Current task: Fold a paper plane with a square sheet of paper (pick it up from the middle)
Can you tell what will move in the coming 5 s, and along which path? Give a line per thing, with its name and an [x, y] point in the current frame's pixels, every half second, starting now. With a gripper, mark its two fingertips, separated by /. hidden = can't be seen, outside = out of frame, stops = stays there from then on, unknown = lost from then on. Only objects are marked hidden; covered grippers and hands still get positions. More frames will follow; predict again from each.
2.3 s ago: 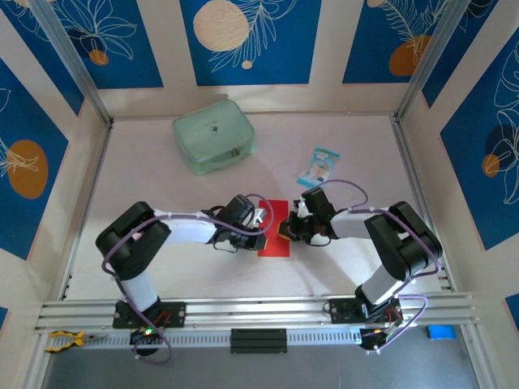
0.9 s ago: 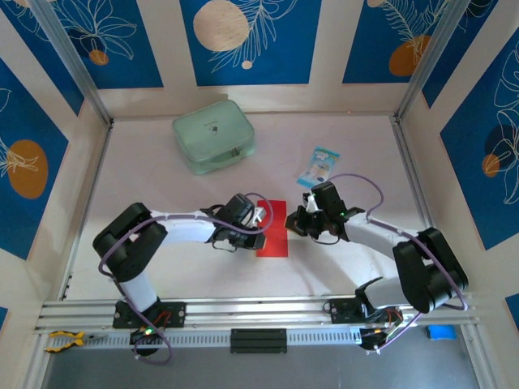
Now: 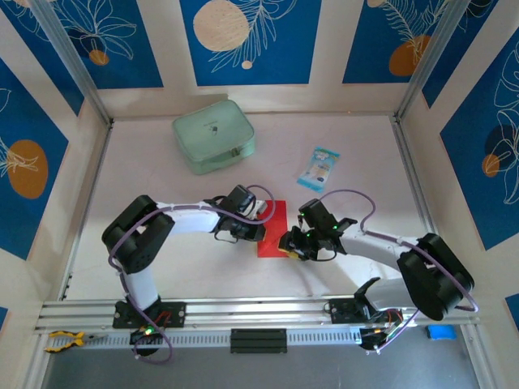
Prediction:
red folded paper: [272, 229] [272, 229] [272, 227] [272, 227] [272, 228] [272, 228] [271, 228] [271, 229] [276, 227] [287, 221] [298, 215]
robot's left gripper: [262, 237]/[262, 237] [262, 237]/[263, 237] [262, 237]/[263, 237] [262, 237]/[263, 237] [262, 237]/[263, 237] [262, 237]/[263, 237] [262, 237]/[263, 237] [261, 237]/[263, 237] [254, 228]/[261, 230] [222, 218]/[242, 221] [200, 214]/[228, 215]
robot's right gripper: [281, 248]/[289, 252] [280, 248]/[288, 253] [275, 236]/[284, 242] [275, 228]/[283, 233] [278, 229]/[285, 235] [280, 227]/[285, 231] [280, 228]/[284, 231] [282, 228]/[283, 230] [285, 226]/[286, 227] [292, 216]/[293, 216] [303, 208]/[304, 208]

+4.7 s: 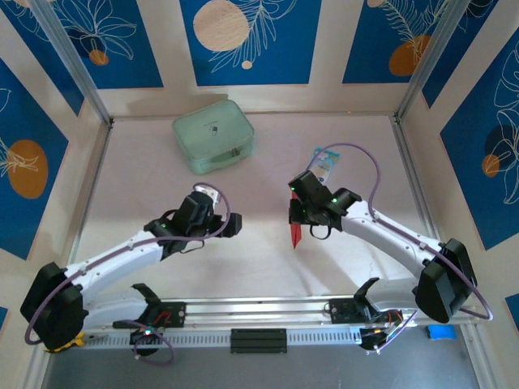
red folded paper: [295, 218] [300, 213] [270, 224] [264, 225] stops
robot's left gripper: [210, 216]/[237, 219] [189, 218]/[218, 216] [170, 223]/[198, 214] [204, 227]/[224, 223] [231, 229]/[246, 226] [237, 231]/[251, 228] [244, 229]/[255, 226] [247, 228]/[256, 225] [248, 228]/[256, 225] stops
robot's right gripper: [299, 213]/[300, 213] [299, 208]/[300, 208] [259, 222]/[263, 220] [278, 219]/[281, 220] [277, 229]/[278, 230] [278, 233]/[279, 234] stops

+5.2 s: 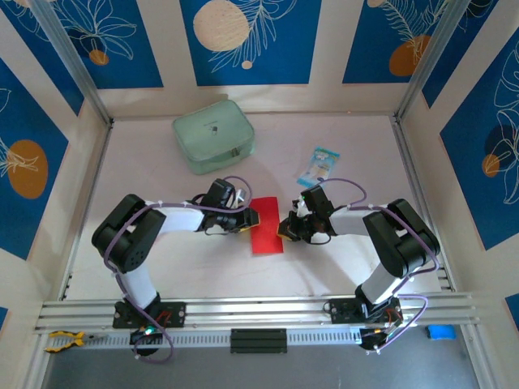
robot's right gripper: [278, 234]/[279, 234] [278, 234]/[279, 234] [278, 234]/[279, 235] [273, 227]/[282, 229] [248, 249]/[262, 236] [251, 257]/[261, 240] [257, 250]/[265, 239] [261, 246]/[268, 238] stops

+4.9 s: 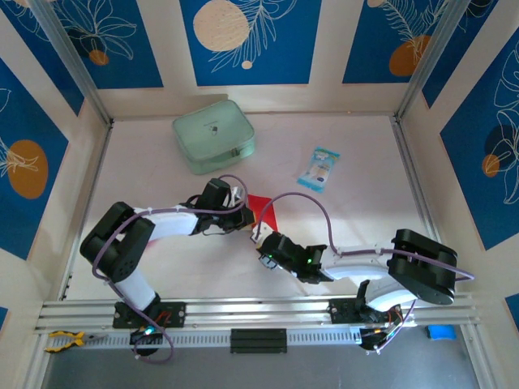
robot's left gripper: [255, 221]/[255, 221] [255, 221]/[255, 221] [255, 221]/[255, 221] [247, 226]/[256, 222] [235, 224]/[246, 220] [244, 217]/[246, 216] [259, 216]/[261, 215] [257, 224]/[258, 223] stops
robot's right gripper: [262, 243]/[266, 240] [263, 243]/[265, 241] [262, 243]/[263, 242] [263, 244]/[263, 244] [252, 244]/[252, 244] [259, 249]/[259, 249] [259, 247]/[259, 247] [261, 246]/[261, 246] [266, 242]/[266, 242] stops

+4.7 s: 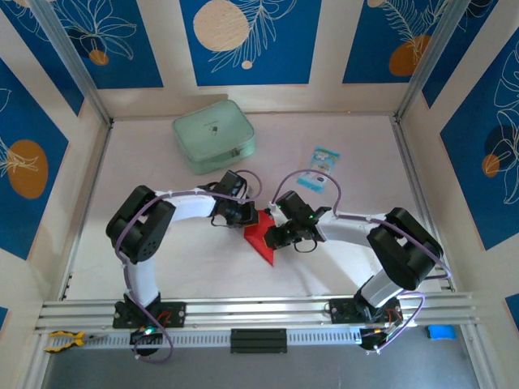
robot's left gripper: [256, 224]/[257, 223] [256, 224]/[257, 223] [256, 224]/[257, 223] [256, 224]/[257, 223] [256, 224]/[257, 223] [252, 218]/[256, 217] [247, 224]/[249, 224] [262, 234]/[262, 234] [261, 240]/[261, 239] [258, 243]/[258, 243] [257, 244]/[257, 244]

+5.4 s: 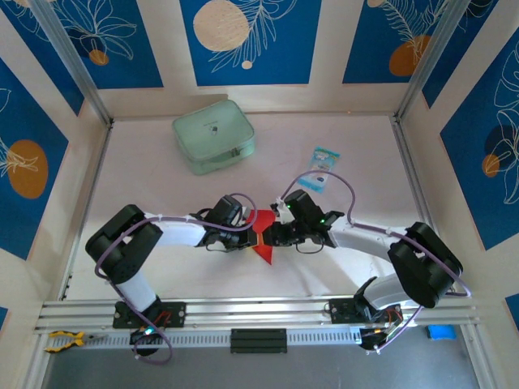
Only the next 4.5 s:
robot's right gripper: [263, 240]/[267, 239] [262, 253]/[263, 253] [260, 256]/[261, 256] [262, 263]/[262, 263] [260, 254]/[261, 255] [264, 264]/[264, 264] [273, 271]/[274, 271] [264, 248]/[265, 248] [260, 253]/[261, 253] [261, 254]/[261, 254]

